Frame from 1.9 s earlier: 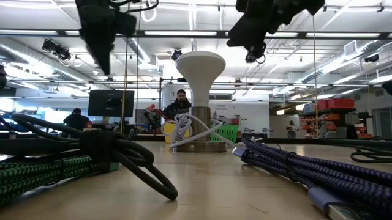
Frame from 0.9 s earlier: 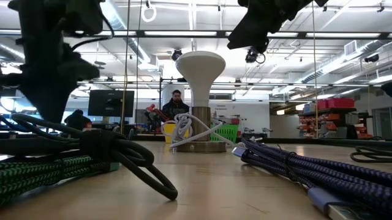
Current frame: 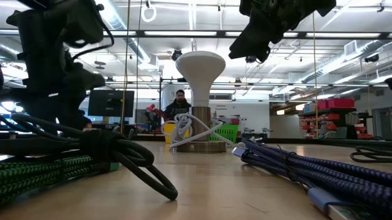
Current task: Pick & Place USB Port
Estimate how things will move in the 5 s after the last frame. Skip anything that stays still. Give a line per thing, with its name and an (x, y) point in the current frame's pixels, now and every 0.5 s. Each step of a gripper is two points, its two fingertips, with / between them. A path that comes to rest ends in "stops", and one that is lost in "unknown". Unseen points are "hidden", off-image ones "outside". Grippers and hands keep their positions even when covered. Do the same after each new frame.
small black coiled cable: hidden hidden (104, 120) (148, 93) (164, 100) (173, 117) (173, 122) hidden hidden hidden hidden
robot's left gripper: (55, 137)/(70, 135) (57, 152)/(60, 152) (112, 116)/(114, 116) (159, 84)/(160, 83) (174, 102)/(174, 101) (183, 120)/(185, 117) (183, 118)/(190, 110) (176, 86)/(176, 74) (131, 87)/(122, 82) (124, 113)/(106, 117) (128, 139)/(109, 146)
robot's right gripper: (231, 52)/(230, 58) (228, 47)/(227, 53) (227, 46)/(227, 53) (222, 38)/(222, 45) (219, 33)/(218, 40) (218, 32)/(218, 40) (218, 33)/(218, 40) (218, 35)/(219, 42) (218, 35)/(218, 42) (217, 33)/(218, 41) (218, 30)/(218, 38)

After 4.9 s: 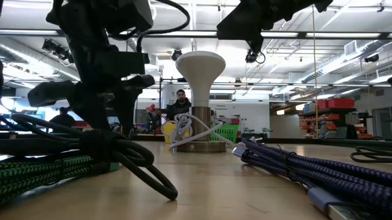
small black coiled cable: hidden hidden hidden (116, 120) (146, 84) (160, 74) (171, 98) (176, 112) hidden hidden hidden
robot's left gripper: (130, 136)/(112, 143) (130, 143)/(113, 149) (121, 149)/(119, 149) (120, 106)/(119, 106) (158, 62)/(158, 61) (159, 73)/(160, 71) (173, 100)/(174, 99) (174, 113)/(175, 112) (170, 119)/(177, 111) (172, 77)/(169, 65) (130, 20)/outside

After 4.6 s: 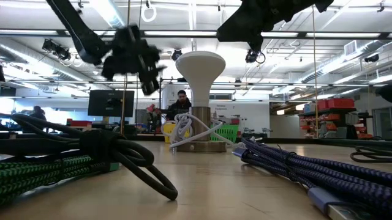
purple braided USB cable: hidden hidden hidden hidden hidden hidden hidden hidden (53, 70) (129, 14) (169, 11)
robot's left gripper: (167, 65)/(162, 51) (115, 38)/(106, 16) (12, 77)/(8, 57) outside outside outside outside outside (31, 76)/(30, 75) outside (173, 2)/(173, 2)
robot's right gripper: (219, 34)/(219, 40) (219, 33)/(219, 40) (218, 32)/(218, 39) (217, 31)/(218, 38) (216, 28)/(216, 35) (216, 28)/(216, 35) (216, 29)/(216, 36) (217, 29)/(217, 36) (216, 29)/(217, 36) (207, 7)/(207, 15) outside/(197, 9)

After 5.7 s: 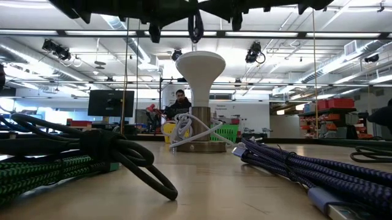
purple braided USB cable: (195, 15) (203, 21) (209, 31) (225, 66) (225, 94) (223, 111) (222, 117) (221, 123) hidden hidden hidden
robot's left gripper: (196, 9)/(196, 8) (209, 12)/(209, 11) (199, 14)/(201, 10) (180, 28)/(181, 25) (181, 27)/(182, 24) (181, 27)/(182, 24) (181, 27)/(182, 24) (181, 27)/(182, 25) (168, 47)/(168, 45) (119, 54)/(114, 48) (71, 103)/(58, 96)
robot's right gripper: outside/(197, 7) (196, 4)/(197, 6) (201, 29)/(201, 30) (218, 62)/(218, 63) (219, 92)/(220, 92) (218, 108)/(218, 108) (218, 113)/(219, 113) (218, 112)/(224, 115) (211, 78)/(216, 84) (210, 23)/(211, 33) (208, 27)/(211, 36)

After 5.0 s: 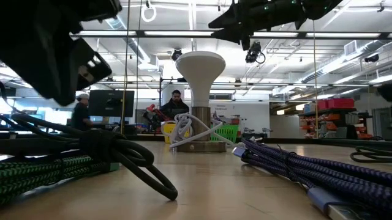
black USB cable with strap: (86, 149) (86, 150) (90, 153) (91, 136) (134, 29) (150, 54) (166, 78) (174, 103) hidden hidden hidden
robot's left gripper: (71, 103)/(58, 96) (50, 134)/(28, 126) (62, 142)/(43, 136) (54, 120)/(53, 120) (123, 25)/(123, 25) (141, 54)/(141, 54) (159, 82)/(159, 82) (170, 107)/(170, 107) (170, 107)/(170, 107) (171, 107)/(171, 107) (170, 108)/(173, 104)
robot's right gripper: (208, 27)/(211, 36) (210, 34)/(213, 42) (210, 35)/(213, 43) (210, 37)/(213, 44) (212, 41)/(215, 48) (211, 40)/(214, 47) (210, 35)/(212, 42) (208, 30)/(211, 38) stops

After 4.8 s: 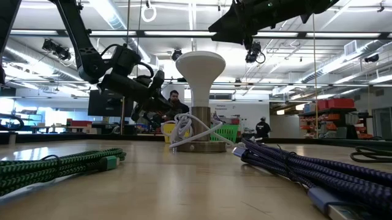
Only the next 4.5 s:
green braided USB cable: (54, 169) (54, 169) (54, 169) (54, 169) (54, 169) (54, 169) (54, 169) (58, 169) (71, 169) (82, 145)
robot's left gripper: (170, 108)/(172, 106) (171, 106)/(175, 101) (176, 64)/(174, 58) (122, 37)/(119, 29) (67, 75)/(64, 54) (61, 116)/(68, 84) (46, 168)/(59, 139) (77, 178)/(96, 157) (74, 195)/(86, 186) (105, 167)/(105, 167)
robot's right gripper: (209, 31)/(211, 39) (209, 31)/(211, 39) (211, 39)/(214, 47) (212, 41)/(215, 48) (211, 40)/(215, 47) (212, 41)/(215, 47) (212, 42)/(215, 48) (212, 43)/(216, 49) (214, 46)/(217, 52) (215, 48)/(218, 54)

